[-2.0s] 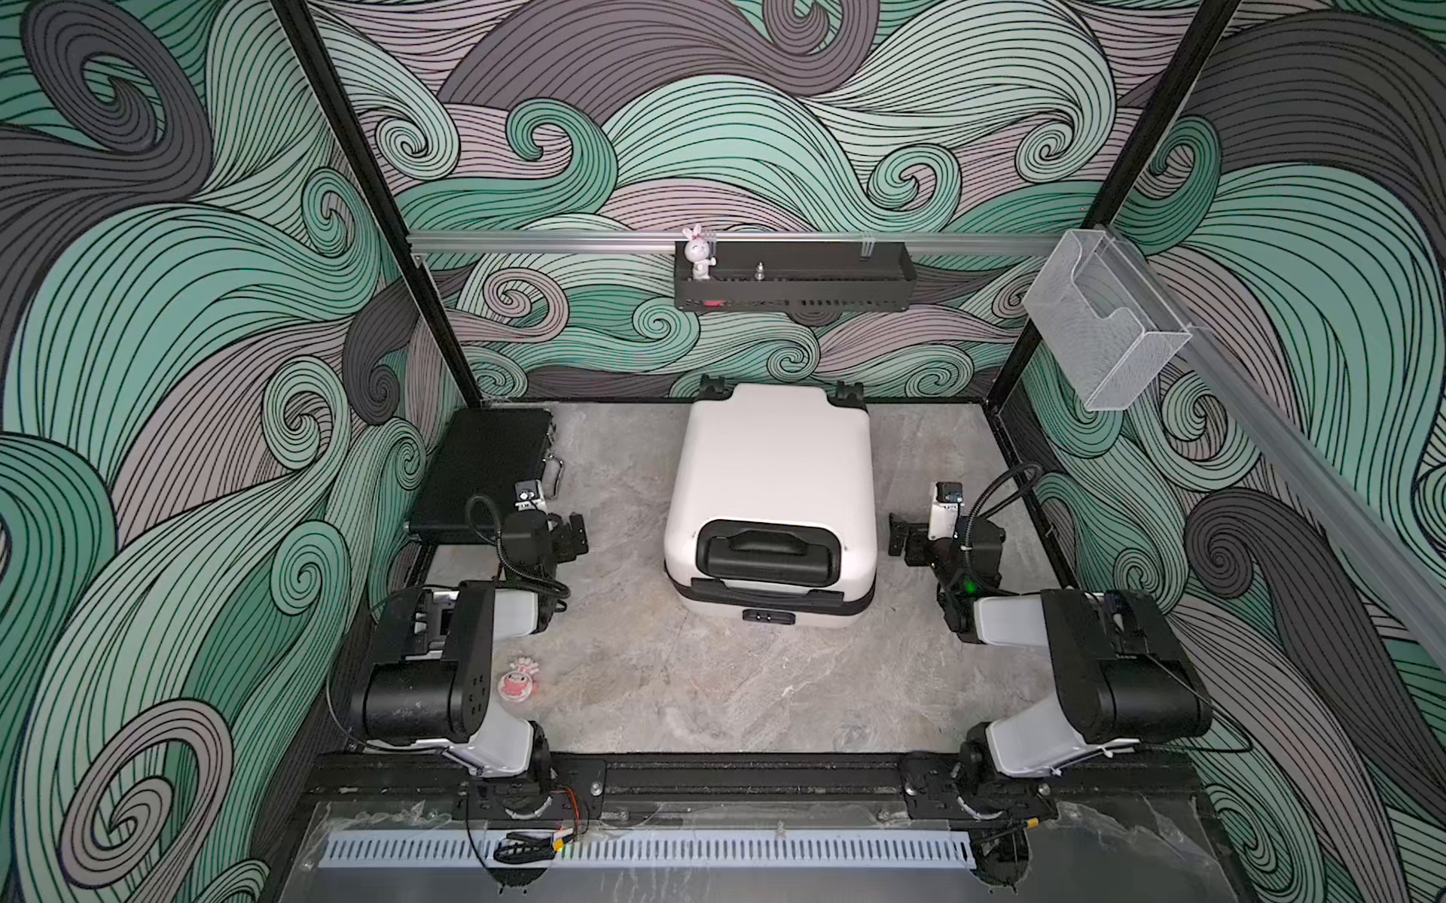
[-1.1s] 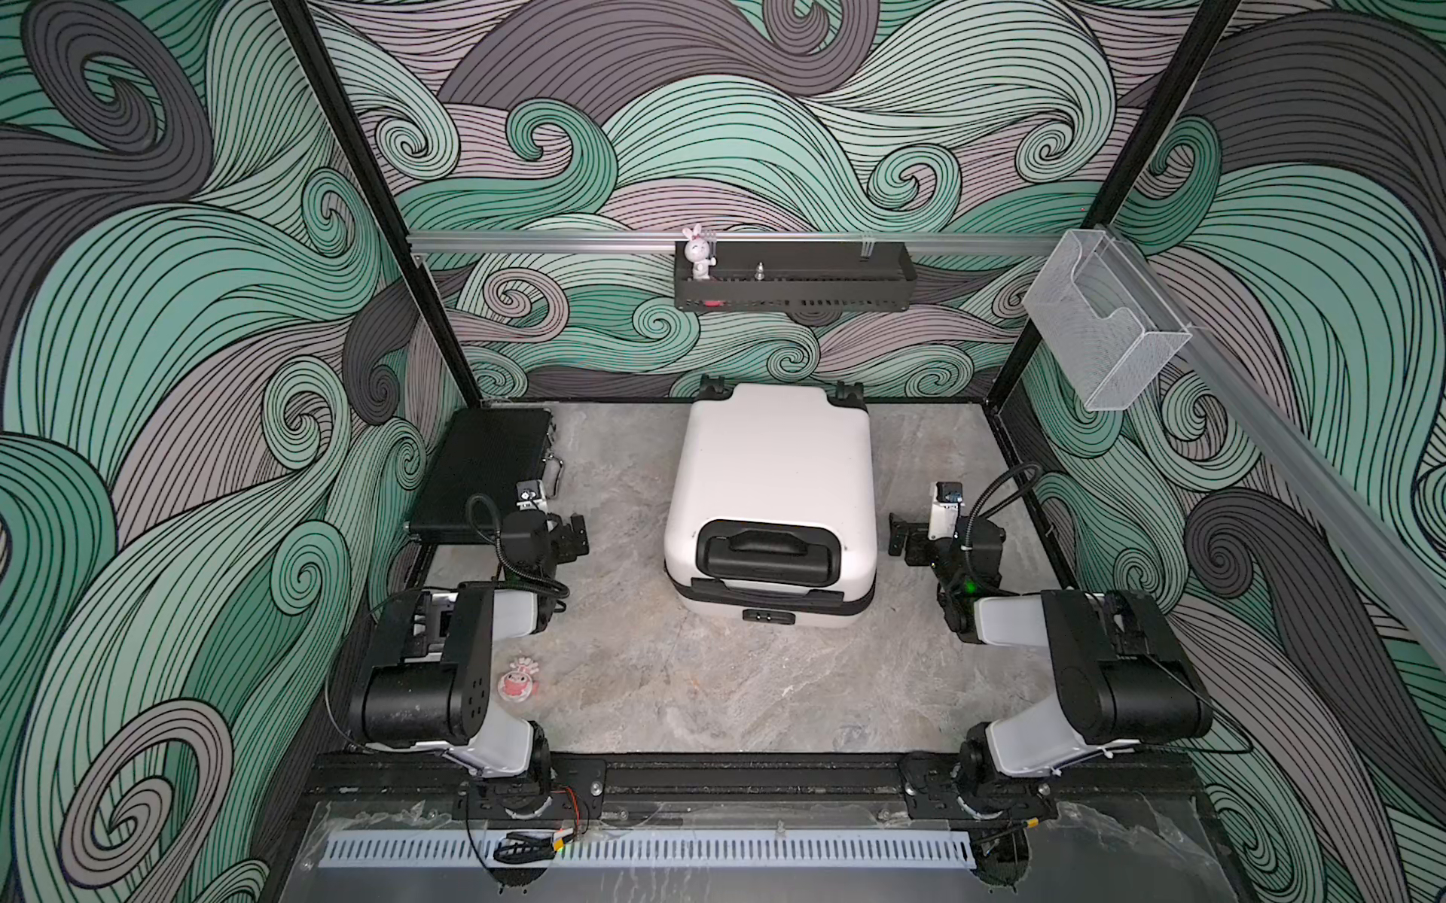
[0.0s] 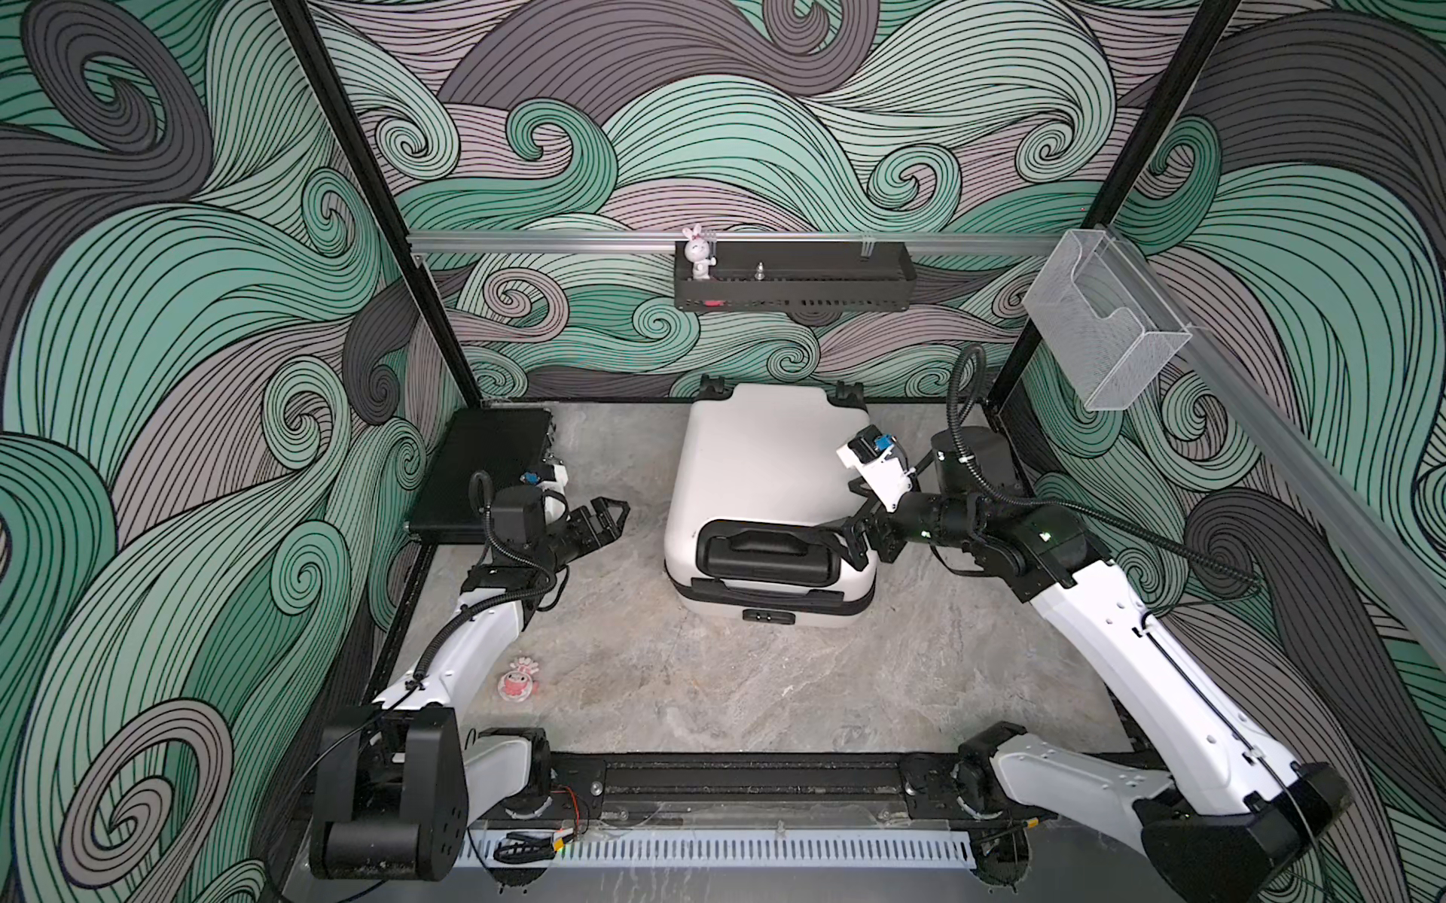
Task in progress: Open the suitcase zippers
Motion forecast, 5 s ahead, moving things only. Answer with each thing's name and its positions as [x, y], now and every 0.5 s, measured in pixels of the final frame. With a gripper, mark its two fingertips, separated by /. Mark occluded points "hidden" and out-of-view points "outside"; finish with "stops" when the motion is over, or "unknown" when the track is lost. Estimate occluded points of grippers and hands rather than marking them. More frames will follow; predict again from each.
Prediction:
white hard-shell suitcase: [770, 501] [770, 501] [770, 501] [770, 501] [773, 502] [788, 508] [806, 514] [822, 516] [832, 515] stops
robot's left gripper: [593, 524]/[627, 506] [610, 544]/[639, 531] [619, 542]/[648, 531] [624, 542]/[654, 533] [633, 542]/[659, 536] [650, 547]/[677, 553] [655, 550]/[682, 559] [672, 569]/[695, 586] [691, 592]/[706, 615] [703, 602]/[713, 622] [713, 590]/[720, 606]
robot's right gripper: [812, 531]/[848, 490] [788, 609]/[803, 549] [770, 605]/[783, 546] [763, 591]/[771, 551] [763, 584]/[765, 566] [778, 588]/[778, 573] [805, 585]/[804, 570] [822, 570]/[822, 555] [828, 569]/[827, 554] stops

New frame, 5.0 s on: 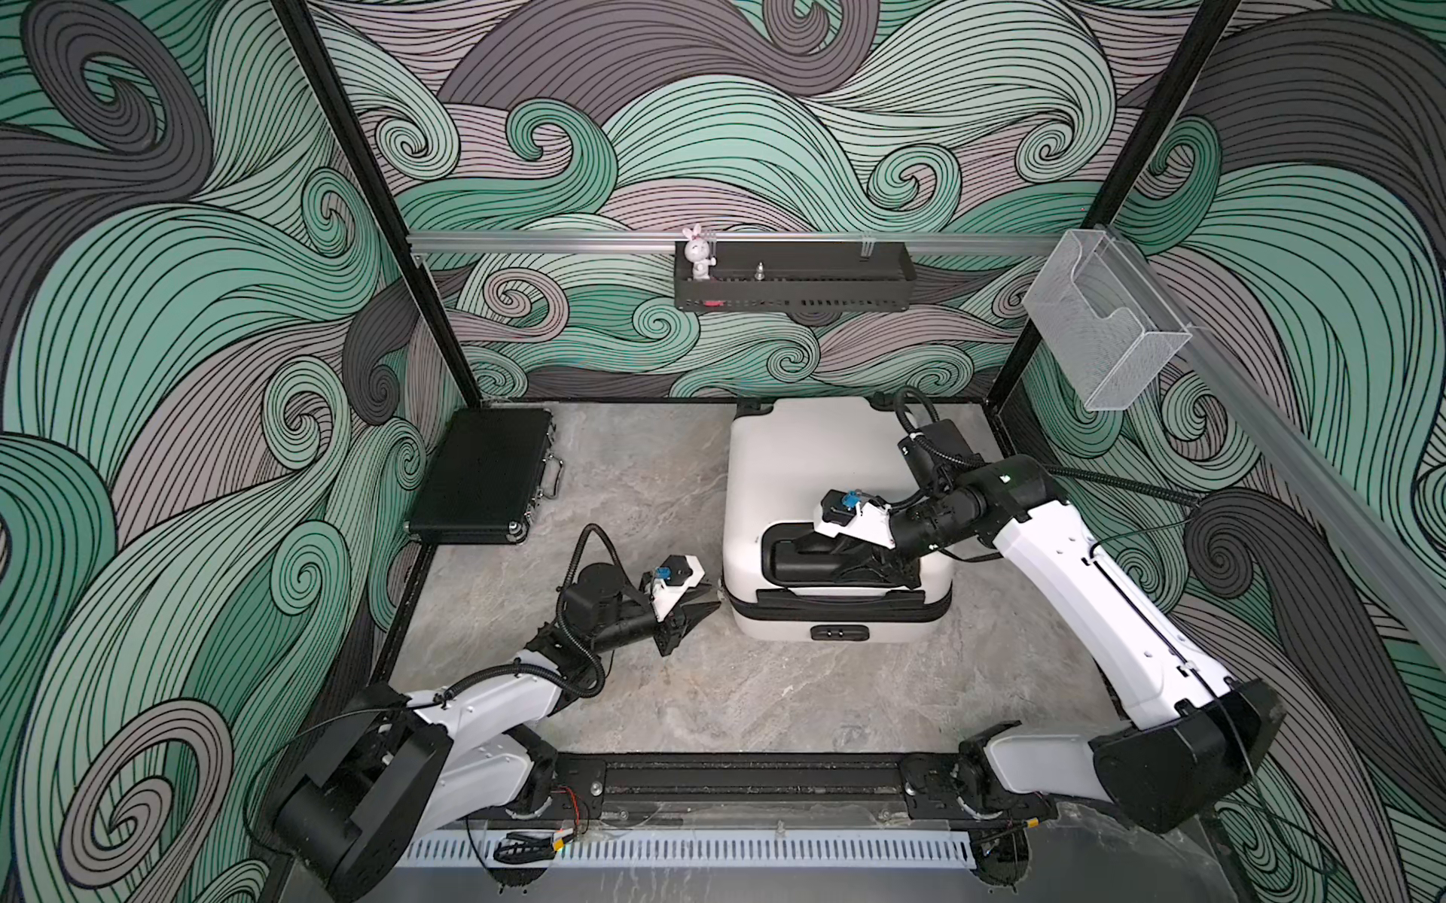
white hard-shell suitcase: [838, 517] [840, 519] [839, 523] [834, 530] [832, 533] [829, 531] [821, 528] [805, 518] [798, 499] stops
robot's left gripper: [712, 590]/[720, 606] [724, 596]/[728, 604] [727, 601]/[728, 603] [724, 614]/[724, 616] [722, 614]/[723, 616] [722, 621]/[723, 622] [732, 625]/[733, 626] [741, 617]/[742, 618] [764, 628]/[765, 630] [726, 601]/[740, 614] [730, 595]/[744, 607]
robot's right gripper: [833, 577]/[831, 561] [834, 578]/[832, 562] [835, 580]/[833, 564] [824, 596]/[824, 579] [821, 599]/[822, 582] [822, 590]/[823, 574] [807, 584]/[810, 568] [767, 566]/[773, 553] [743, 542]/[751, 531] stops

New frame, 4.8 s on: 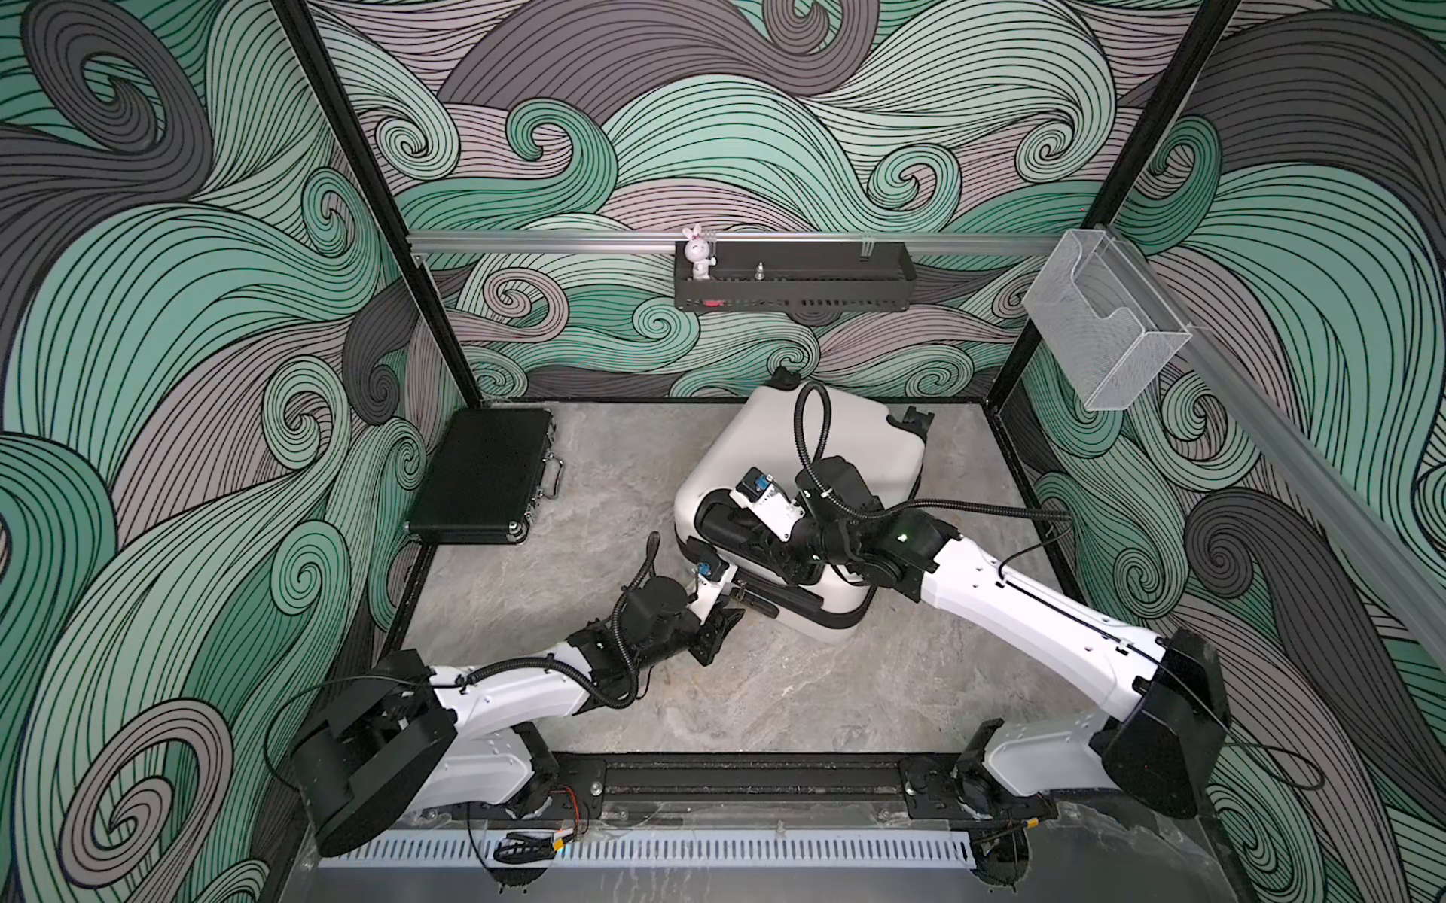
white hard-shell suitcase: [802, 501] [802, 501] [802, 501] [804, 501] [800, 501] [791, 494] [785, 490] [783, 490] [769, 488] [752, 485] [752, 485]
robot's left gripper: [729, 600]/[743, 613] [733, 590]/[747, 601] [735, 585]/[748, 595] [739, 586]/[744, 590] [761, 602]/[763, 604] [794, 615]/[796, 617] [799, 613]/[808, 625] [737, 580]/[764, 599] [615, 556]/[661, 554] [617, 526]/[664, 518] [644, 520]/[685, 501]
robot's right gripper: [745, 544]/[753, 533] [745, 543]/[753, 532] [745, 543]/[752, 532] [746, 542]/[754, 531] [744, 540]/[753, 529] [718, 512]/[727, 504] [708, 514]/[718, 506] [711, 522]/[719, 513] [696, 524]/[705, 515] [683, 519]/[704, 491] [811, 557]/[831, 546]

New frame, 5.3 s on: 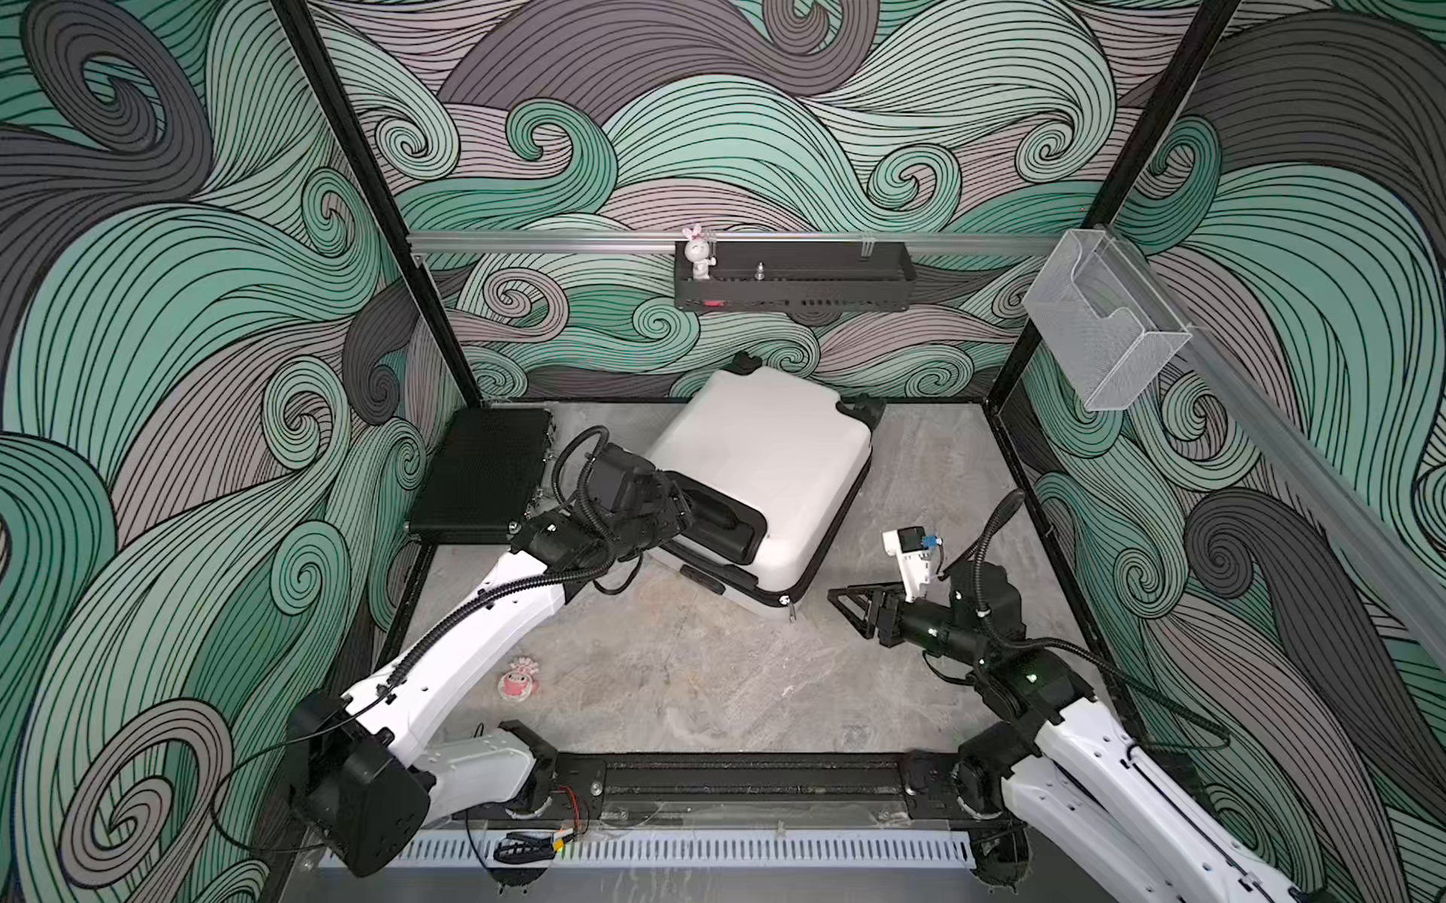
robot's left gripper: [652, 525]/[691, 503] [657, 532]/[692, 508] [664, 530]/[696, 504] [665, 531]/[695, 506] [667, 531]/[693, 508] [667, 532]/[693, 511] [665, 529]/[696, 505] [651, 528]/[684, 506] [645, 529]/[668, 515] [639, 529]/[659, 517] [633, 528]/[653, 517]
robot's right gripper: [829, 594]/[845, 591] [805, 628]/[819, 628] [785, 622]/[796, 619] [781, 617]/[782, 617] [803, 602]/[804, 602] [817, 574]/[818, 574] [813, 556]/[813, 556] [783, 608]/[784, 608] [754, 641]/[755, 641] [792, 616]/[793, 616] [828, 595]/[836, 592]

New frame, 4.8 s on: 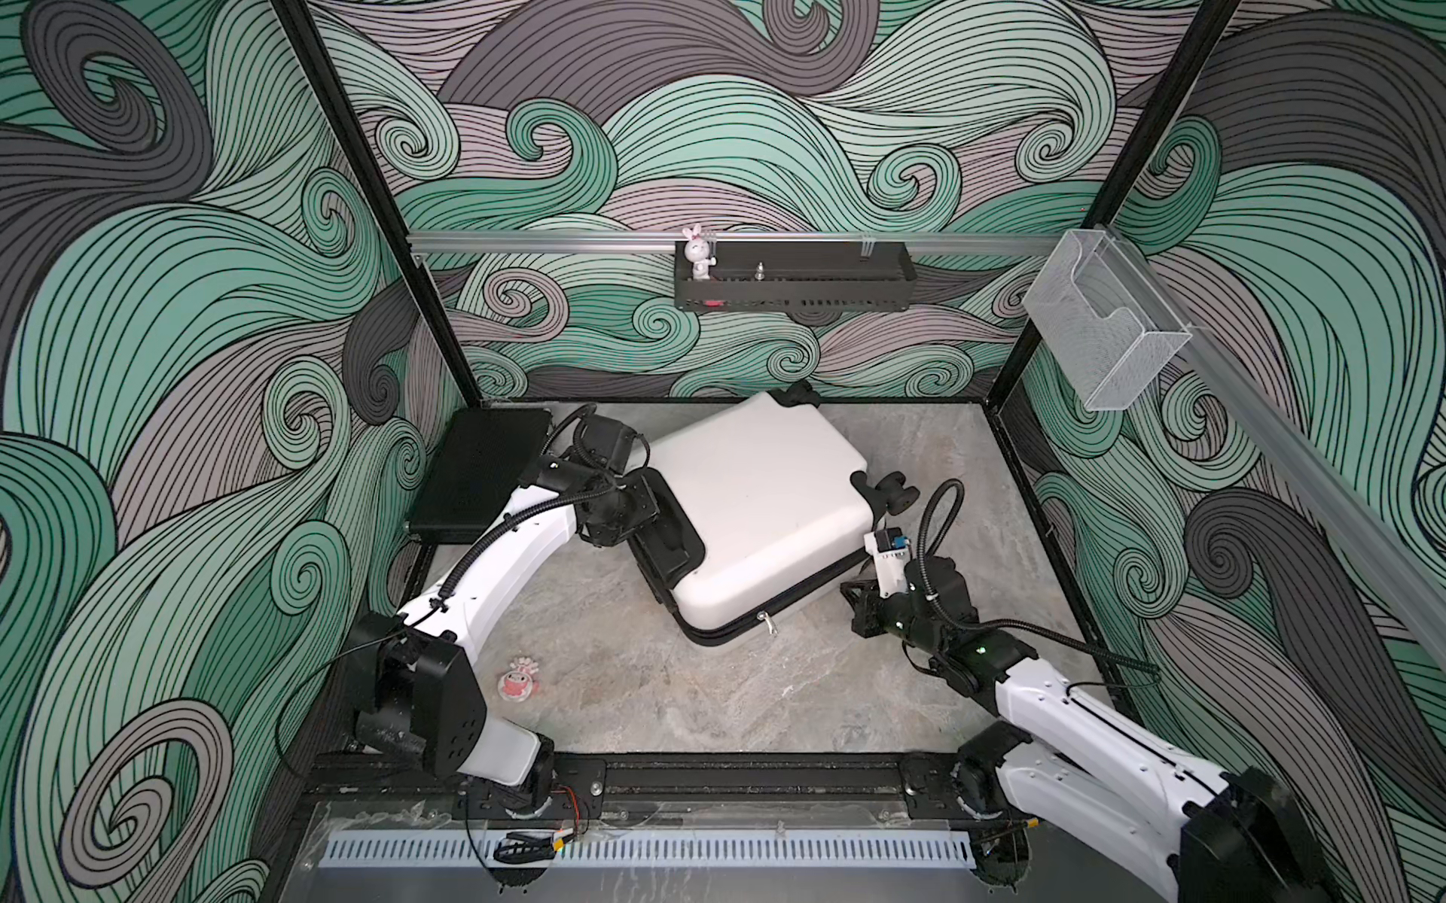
white hard-shell suitcase: [757, 512] [757, 515] [757, 515] [757, 515] [757, 515] [757, 515] [757, 515] [757, 515] [757, 517] [751, 513] [719, 500]
robot's left gripper: [634, 528]/[653, 517] [633, 528]/[653, 517] [634, 528]/[654, 518] [636, 529]/[656, 518] [637, 529]/[656, 517] [635, 528]/[654, 517] [634, 529]/[654, 518] [636, 530]/[655, 518] [632, 529]/[651, 517] [625, 516]/[645, 505] [596, 473]/[616, 464]
robot's right gripper: [840, 588]/[841, 588] [808, 638]/[819, 630] [785, 647]/[797, 642] [769, 636]/[778, 633] [763, 631]/[770, 629] [795, 614]/[796, 614] [849, 579]/[850, 579] [882, 538]/[882, 538] [898, 509]/[922, 518] [888, 486]/[906, 491] [862, 551]/[883, 551]

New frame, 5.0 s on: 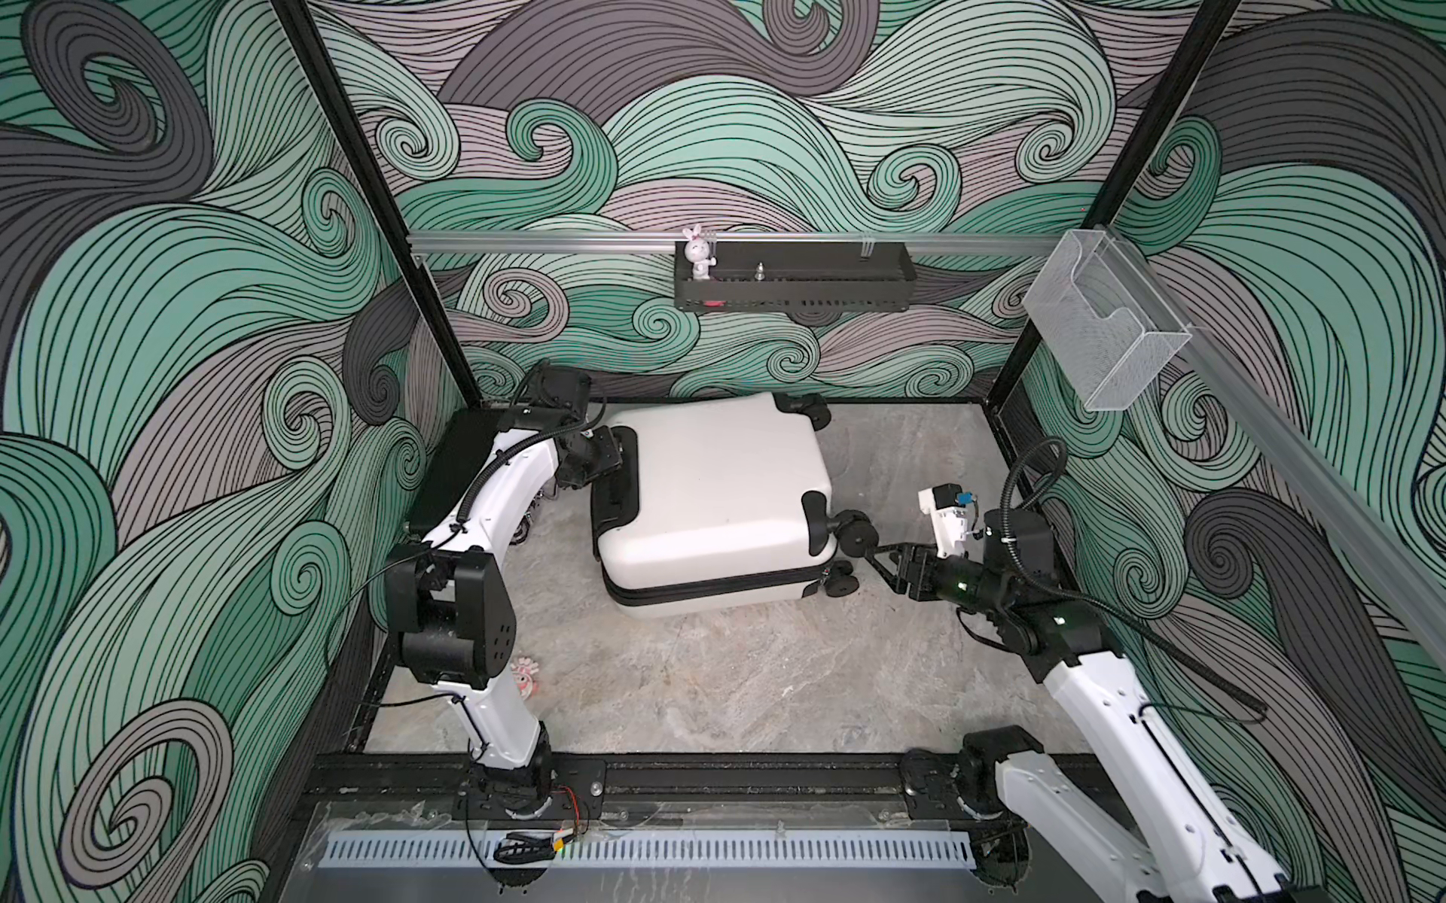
robot's left gripper: [595, 474]/[615, 465] [578, 481]/[603, 471] [573, 482]/[598, 473] [572, 484]/[597, 475] [573, 484]/[597, 474] [640, 478]/[668, 480] [782, 481]/[797, 509] [837, 490]/[847, 530] [848, 495]/[855, 536] [849, 506]/[852, 530] [837, 518]/[840, 538]
robot's right gripper: [866, 553]/[888, 554] [852, 621]/[871, 612] [827, 607]/[849, 592] [816, 588]/[834, 576] [823, 573]/[826, 571] [831, 574]/[832, 574] stops

